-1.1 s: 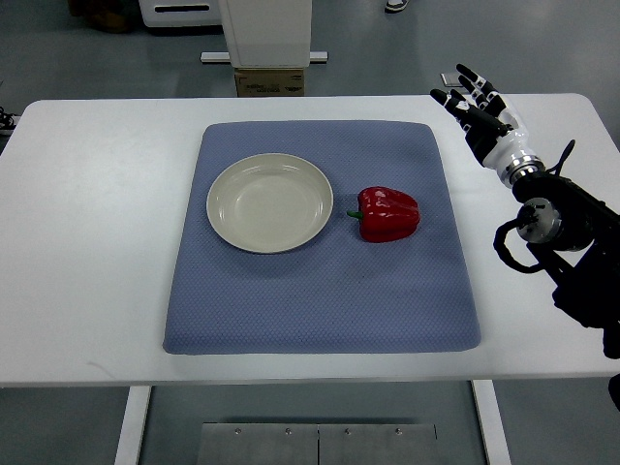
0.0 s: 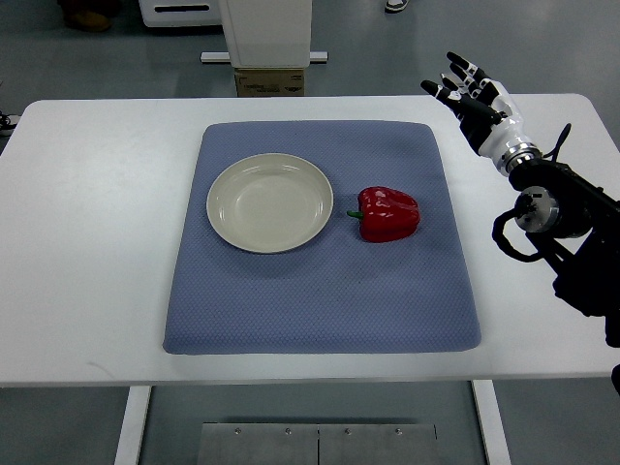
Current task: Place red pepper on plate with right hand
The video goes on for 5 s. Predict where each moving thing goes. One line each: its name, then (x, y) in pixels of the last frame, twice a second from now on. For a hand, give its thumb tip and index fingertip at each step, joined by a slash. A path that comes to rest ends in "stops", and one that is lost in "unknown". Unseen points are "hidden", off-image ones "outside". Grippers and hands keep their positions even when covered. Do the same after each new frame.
red bell pepper: (387, 214) (387, 214) (387, 214) (387, 214) (387, 214) (387, 214) (387, 214) (387, 214) (381, 196) (345, 159) (270, 168)
right robot hand: (422, 83)/(449, 54) (417, 92)/(442, 61) (401, 98)/(425, 62) (375, 140)/(380, 86) (368, 193)/(350, 133) (380, 219)/(351, 162) (394, 234)/(363, 182) (396, 235)/(371, 189) (391, 216)/(370, 171) (356, 179)/(337, 131) (280, 188)/(262, 141)

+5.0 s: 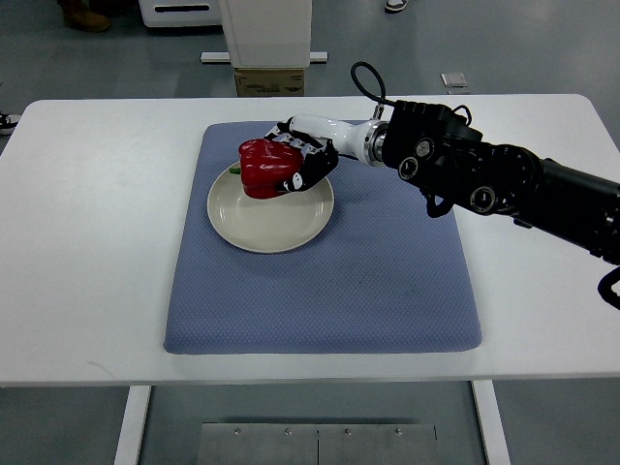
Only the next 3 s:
red bell pepper: (269, 169) (275, 178) (269, 190) (275, 206) (280, 216) stops
right robot hand: (279, 188)/(262, 141) (283, 198)/(269, 151) (278, 210)/(262, 163) (283, 219)/(263, 165) (303, 201)/(286, 142) (355, 153)/(359, 100) (392, 133)/(414, 91)

